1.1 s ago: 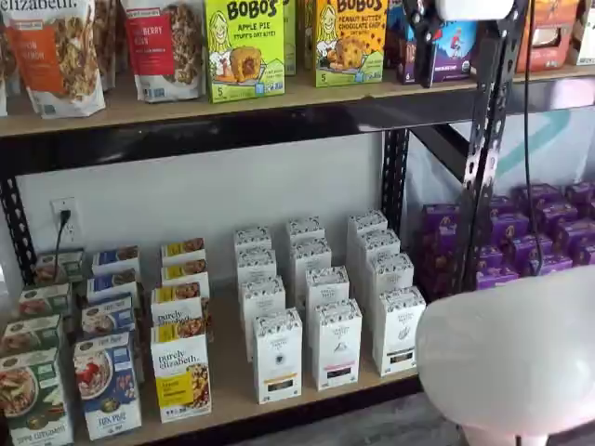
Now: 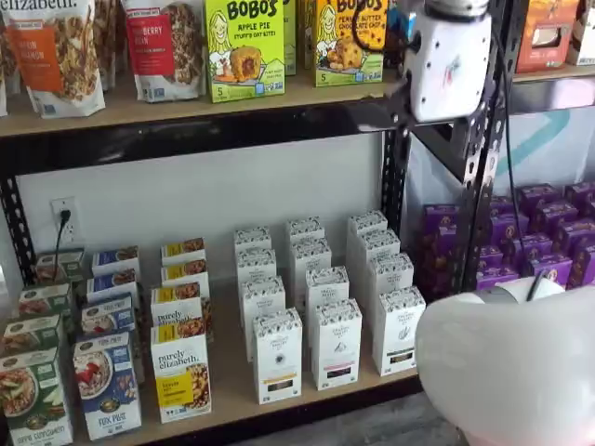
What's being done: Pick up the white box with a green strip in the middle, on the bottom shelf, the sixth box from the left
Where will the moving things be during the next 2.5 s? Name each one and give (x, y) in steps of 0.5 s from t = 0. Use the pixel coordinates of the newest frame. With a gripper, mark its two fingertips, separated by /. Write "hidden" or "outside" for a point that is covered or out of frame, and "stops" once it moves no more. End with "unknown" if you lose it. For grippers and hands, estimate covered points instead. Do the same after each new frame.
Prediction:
white gripper with black fingers: (401, 155)/(462, 153) (396, 227)/(451, 221) (393, 282)/(441, 273) (385, 308)/(427, 301) (378, 323)/(419, 315) (375, 334)/(416, 324)

